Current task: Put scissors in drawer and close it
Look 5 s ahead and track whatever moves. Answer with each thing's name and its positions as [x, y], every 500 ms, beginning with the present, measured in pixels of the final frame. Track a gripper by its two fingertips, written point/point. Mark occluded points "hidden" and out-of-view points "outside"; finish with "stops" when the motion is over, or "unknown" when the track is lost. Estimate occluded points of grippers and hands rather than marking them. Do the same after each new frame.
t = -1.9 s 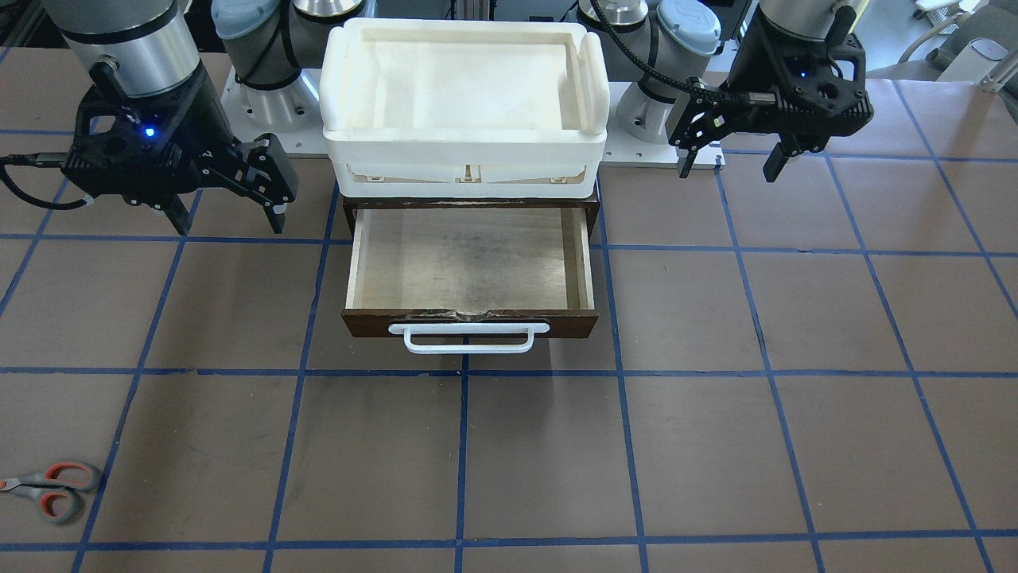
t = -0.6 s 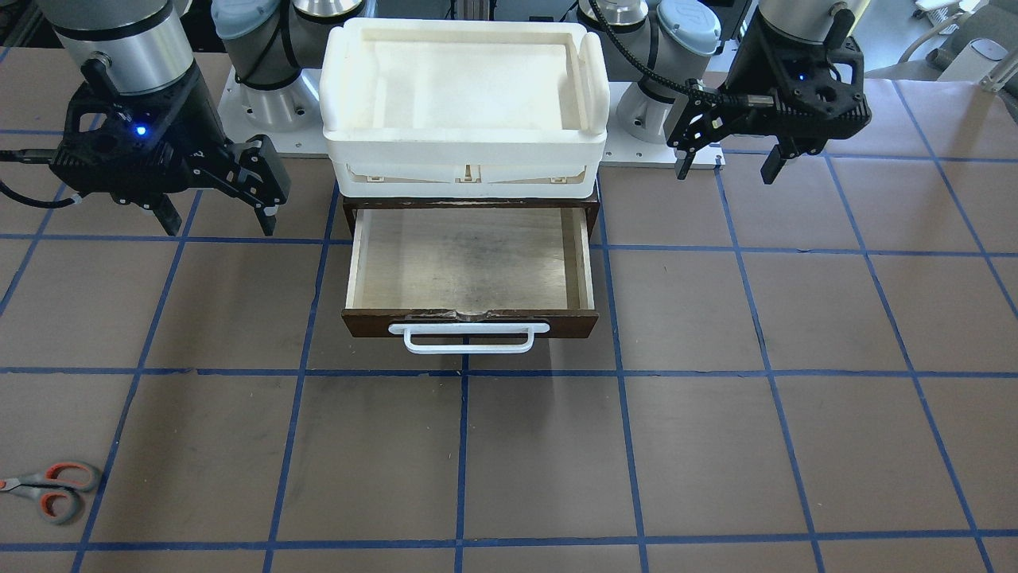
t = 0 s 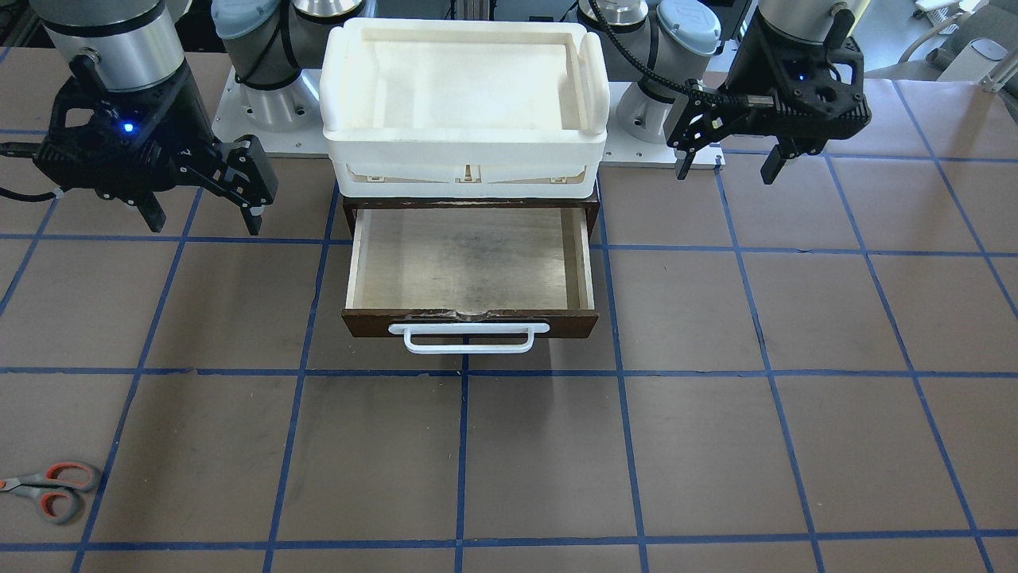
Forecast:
left gripper: [157, 231]/[254, 234] [162, 228]/[257, 231] [172, 232]/[267, 232] [166, 241]/[262, 239] [146, 253]/[242, 250] [98, 299]/[189, 276] [44, 362]/[127, 311] [33, 408]/[107, 346] [20, 441]/[84, 374] [5, 466]/[59, 395] [0, 483]/[46, 412]

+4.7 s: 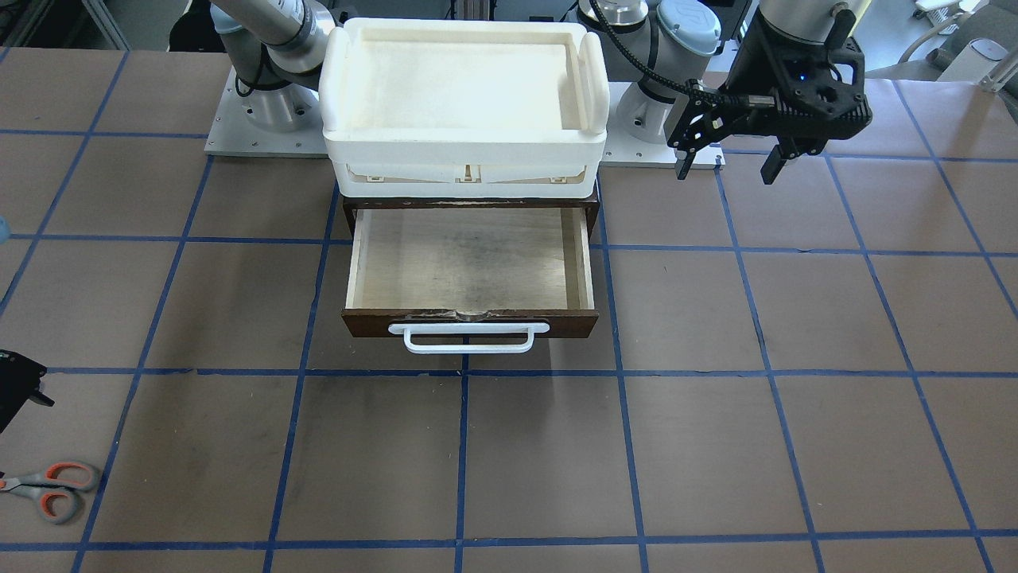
scissors with orange and grey handles: [32, 489] [32, 489] [32, 489] [32, 489] [32, 489] [33, 486] [34, 479] [31, 473] [75, 435] [135, 406] [231, 367]
left gripper: [0, 474]/[51, 403] [0, 488]/[44, 417] [0, 501]/[37, 432] [2, 511]/[33, 444] [10, 511]/[38, 448] [18, 506]/[39, 455] [20, 494]/[31, 465] [15, 483]/[23, 463] [56, 444]/[62, 426] [115, 414]/[120, 397] [210, 375]/[214, 359]

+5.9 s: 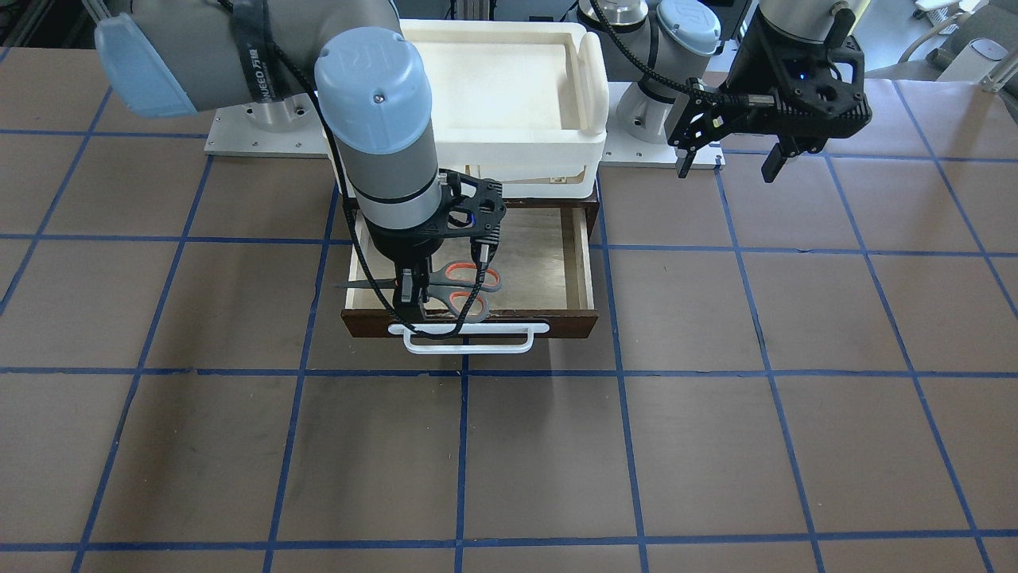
scissors with orange and grey handles: [433, 286] [449, 276] [464, 266] [464, 266] [464, 267] [464, 273] [464, 285] stops
left gripper: [412, 296]/[414, 280] [436, 287]/[437, 270] [458, 279]/[458, 261] [459, 280]/[459, 262] [459, 281]/[459, 262] [453, 287]/[456, 264] [417, 300]/[436, 271] [330, 311]/[391, 287] [258, 313]/[348, 293] [217, 295]/[312, 280] [182, 276]/[280, 265]
right gripper: [681, 177]/[768, 181] [681, 177]/[768, 181] [681, 177]/[768, 182] [681, 177]/[768, 182] [681, 178]/[767, 183] [680, 179]/[766, 183] [675, 189]/[761, 193] [655, 226]/[741, 230] [626, 269]/[713, 273] [578, 327]/[667, 333] [527, 383]/[620, 391]

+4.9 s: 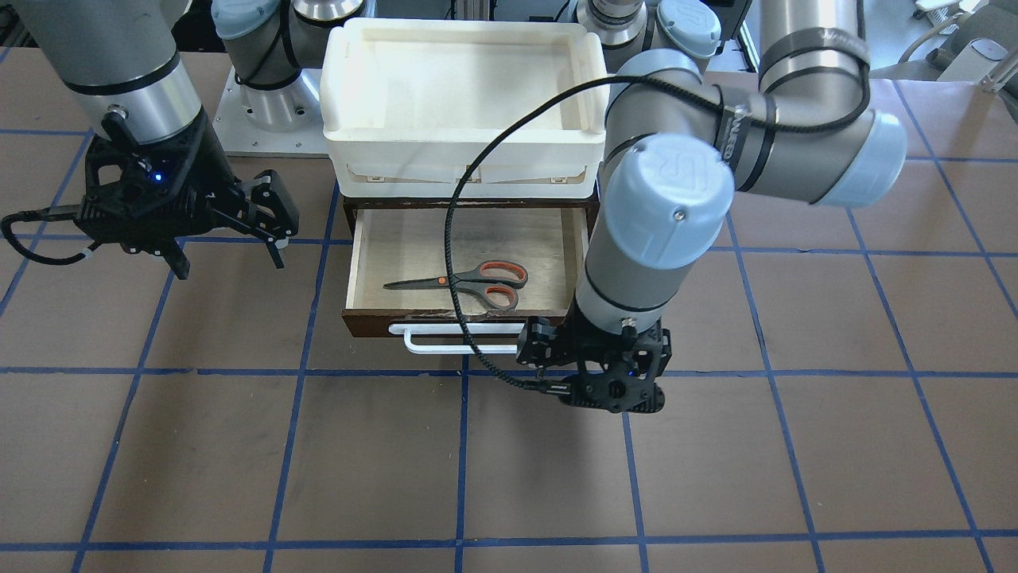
scissors with orange and grey handles: [464, 285] [464, 285] [464, 285] [464, 285] [464, 284] [464, 281] [466, 269] [467, 257] [468, 246] [469, 237] [469, 230]
wooden drawer with white handle: [469, 274] [469, 274] [469, 274] [469, 274] [469, 273] [471, 270] [473, 259] [475, 248] [476, 239] [476, 232] [475, 227]
left gripper: [181, 279]/[280, 267] [187, 258]/[283, 247] [186, 257]/[282, 245] [184, 257]/[281, 245] [183, 258]/[280, 245] [181, 258]/[278, 247] stops
right gripper: [534, 379]/[627, 387] [472, 414]/[567, 426] [463, 402]/[558, 416] [461, 386]/[554, 400] [459, 372]/[551, 386] [461, 365]/[552, 380] [465, 349]/[555, 364] [469, 333]/[559, 349] [473, 320]/[562, 336] [477, 309]/[566, 325] [479, 304]/[568, 320]

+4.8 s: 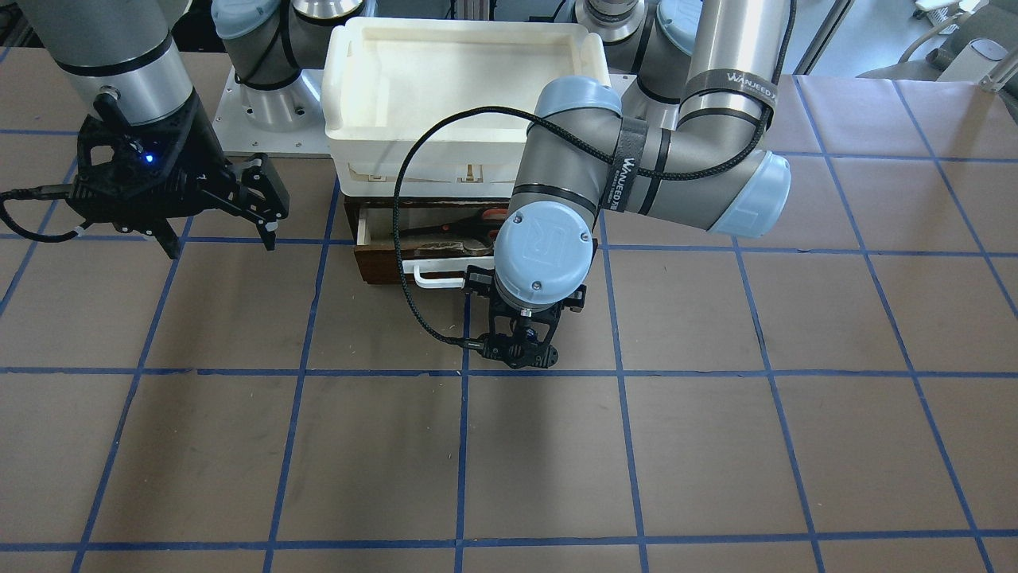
wooden drawer with white handle: [476, 228] [475, 226] [474, 225] [474, 224] [473, 222] [472, 218] [472, 213] [472, 210] stops
right gripper: [479, 302]/[568, 318] [479, 307]/[569, 323] [480, 311]/[569, 327] [478, 311]/[567, 326] [473, 307]/[562, 318] [470, 299]/[559, 308] [469, 287]/[558, 295] [470, 281]/[559, 288] [470, 275]/[559, 282] stops

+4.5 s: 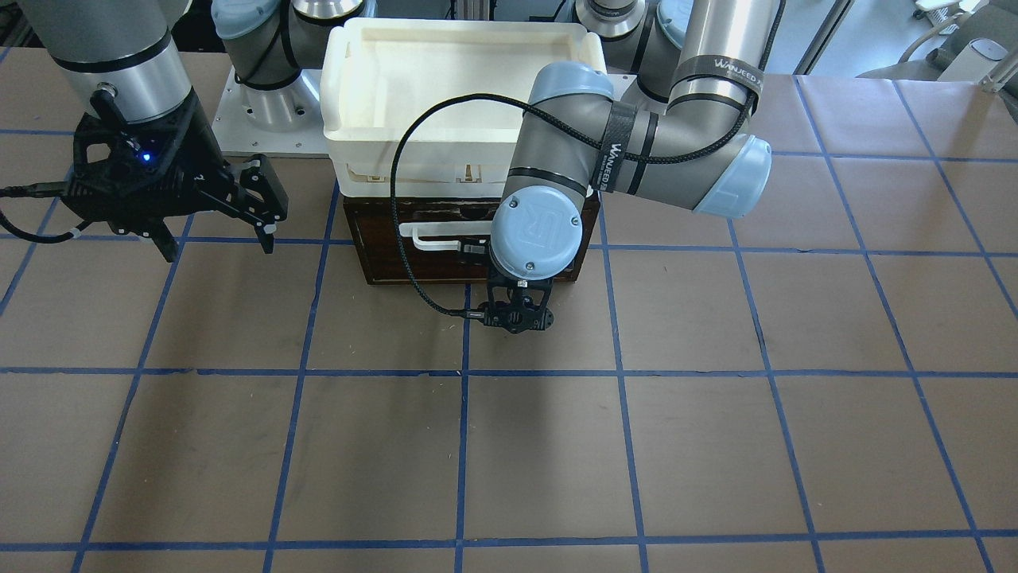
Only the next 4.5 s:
right gripper: [471, 269]/[560, 275] [472, 269]/[561, 276] [476, 269]/[565, 277] [515, 273]/[604, 279] [555, 276]/[644, 280] [600, 253]/[689, 255] [645, 226]/[735, 226] [670, 209]/[760, 208] [666, 207]/[755, 206] [661, 205]/[749, 204]

